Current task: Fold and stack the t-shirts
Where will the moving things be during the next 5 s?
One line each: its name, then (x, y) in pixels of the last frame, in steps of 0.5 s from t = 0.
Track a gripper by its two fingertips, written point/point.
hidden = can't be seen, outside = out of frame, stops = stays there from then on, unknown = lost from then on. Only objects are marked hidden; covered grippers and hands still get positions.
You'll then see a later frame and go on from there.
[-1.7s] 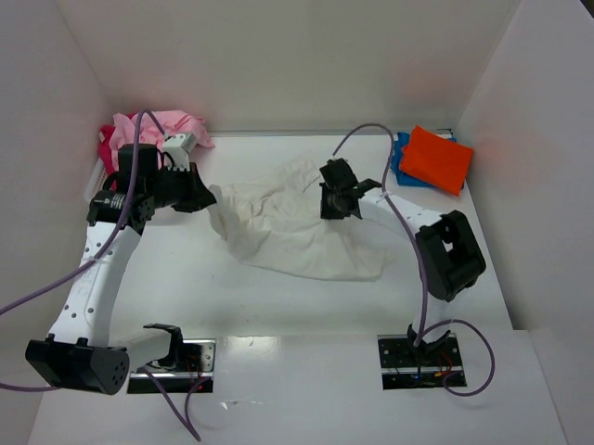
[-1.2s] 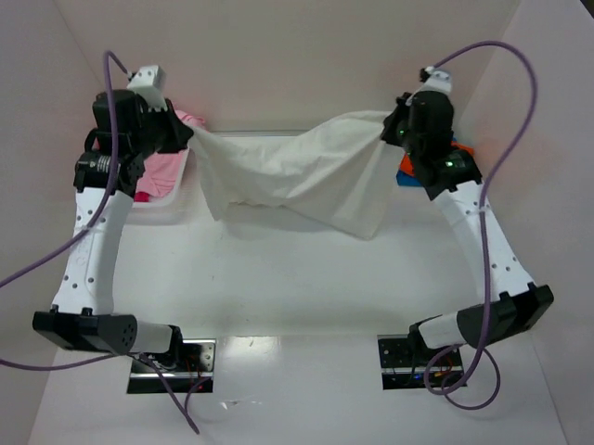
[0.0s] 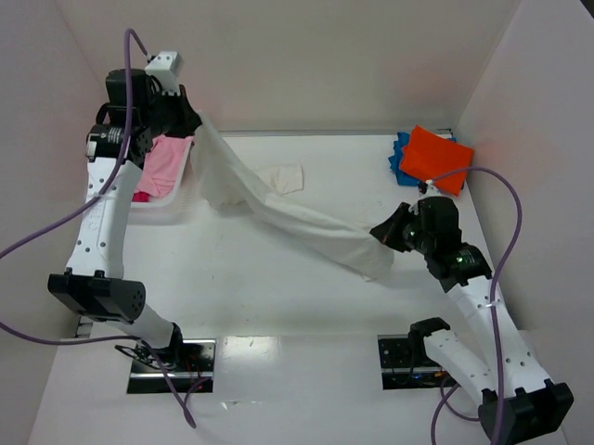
white t-shirt: (274, 204) (282, 226) (287, 235) (287, 235) (287, 235) (288, 217) (295, 146) (273, 111) (276, 153) (271, 230) (286, 236)
robot's left gripper: (202, 120)/(202, 120) (207, 149)/(207, 149) (206, 161)/(206, 161) (206, 165)/(206, 165) (206, 164)/(206, 164) (204, 164)/(204, 164) (171, 63)/(171, 63) (125, 9)/(125, 9) (84, 27)/(84, 27) (26, 149)/(26, 149) (180, 125)/(180, 125)
robot's right gripper: (372, 230)/(372, 230) (350, 238)/(372, 248) (336, 249)/(362, 258) (335, 255)/(359, 262) (342, 262)/(355, 265) (347, 241)/(347, 241) (402, 88)/(402, 88) (448, 42)/(448, 42) (515, 81)/(515, 81) (528, 142)/(528, 142) (449, 149)/(449, 149)

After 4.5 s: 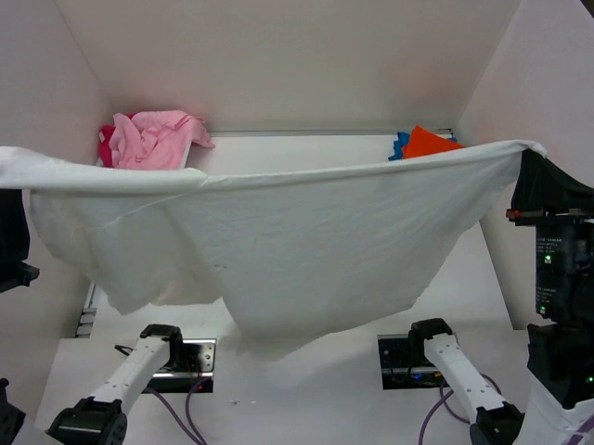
white t-shirt: (271, 235) (287, 236) (298, 235) (299, 233) (301, 231) (301, 230) (301, 231) (301, 235) (301, 244) (301, 247) (302, 249)
robot's left gripper: (25, 147)/(25, 147) (182, 127)/(182, 127) (216, 147)/(216, 147) (225, 136)/(225, 136) (232, 129)/(232, 129) (233, 119)/(233, 119) (231, 152)/(231, 152) (225, 158)/(225, 158) (231, 195)/(231, 195) (245, 225)/(245, 225) (242, 245)/(242, 245)
robot's right gripper: (528, 141)/(528, 141) (445, 151)/(445, 151) (414, 158)/(414, 158) (401, 155)/(401, 155) (398, 154)/(398, 154) (395, 144)/(395, 144) (395, 153)/(395, 153) (399, 166)/(399, 166) (398, 182)/(398, 182) stops

